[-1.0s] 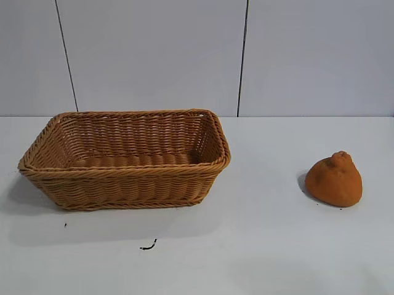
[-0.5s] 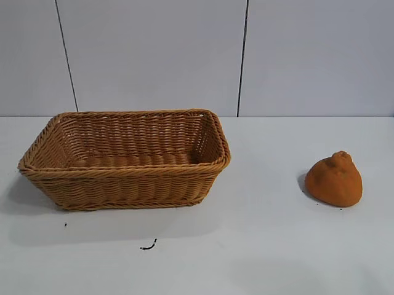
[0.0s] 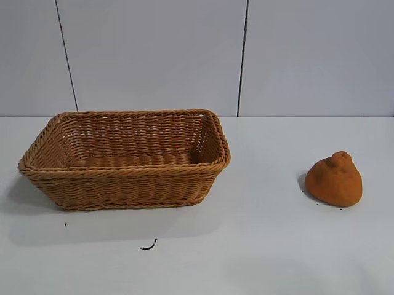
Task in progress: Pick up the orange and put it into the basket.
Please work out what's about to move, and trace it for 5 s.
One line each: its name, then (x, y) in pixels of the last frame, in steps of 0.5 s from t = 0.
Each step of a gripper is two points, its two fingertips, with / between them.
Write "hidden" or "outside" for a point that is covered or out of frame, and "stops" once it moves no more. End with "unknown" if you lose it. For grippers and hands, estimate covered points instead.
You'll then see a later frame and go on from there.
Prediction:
orange with knobby top: (334, 180) (334, 180) (334, 180) (334, 180) (334, 180) (334, 180) (328, 165) (312, 117) (296, 70) (192, 86) (140, 144)
black robot gripper: outside outside outside (338, 129)/(391, 137) (326, 157)/(381, 168) (320, 171)/(371, 182) (317, 167)/(356, 171) (302, 119)/(335, 116) (287, 70)/(313, 60) (185, 87)/(209, 78) (128, 143)/(156, 136)

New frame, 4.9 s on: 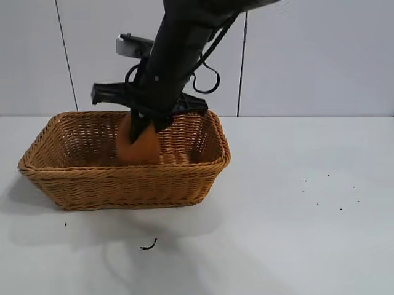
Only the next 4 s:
orange with knobby top: (138, 141) (153, 161) stops
black robot gripper: (131, 143)/(154, 133) (112, 145)/(166, 147) (158, 110)/(217, 106) (256, 98)/(313, 99) (314, 102)/(374, 103) (327, 84)/(391, 87) outside outside outside

